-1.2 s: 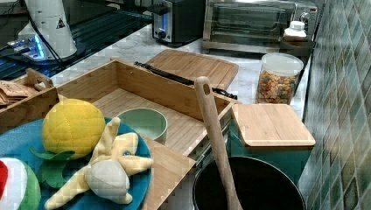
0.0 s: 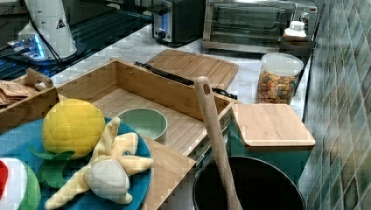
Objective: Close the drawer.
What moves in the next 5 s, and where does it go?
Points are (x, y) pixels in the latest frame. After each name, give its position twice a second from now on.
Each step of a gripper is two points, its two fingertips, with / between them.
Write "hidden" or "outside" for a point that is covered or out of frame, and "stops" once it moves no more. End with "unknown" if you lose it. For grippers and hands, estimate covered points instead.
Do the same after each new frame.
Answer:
wooden drawer with black handle: (147, 113) (147, 113) (147, 113) (147, 113) (147, 113) (147, 113) (143, 115) (134, 122) (121, 131) (109, 140) (99, 148)
black robot gripper: outside outside (202, 49)/(207, 50) (215, 59)/(219, 60) (219, 69)/(223, 70) (209, 77)/(214, 79) (193, 84)/(198, 85) (181, 92)/(186, 94) (171, 101)/(175, 102) (161, 109)/(165, 111) (152, 117)/(157, 119)

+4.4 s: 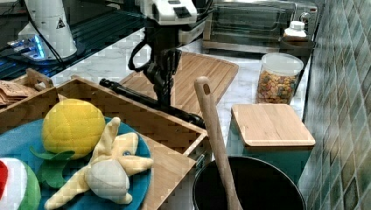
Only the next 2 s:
wooden drawer with black handle: (111, 138) (101, 146) (91, 155) (83, 161) (83, 161)
black robot gripper: (162, 108)/(167, 110) (153, 115)/(158, 117) (145, 123)/(150, 125) (137, 129)/(143, 131) (137, 129)/(143, 131)

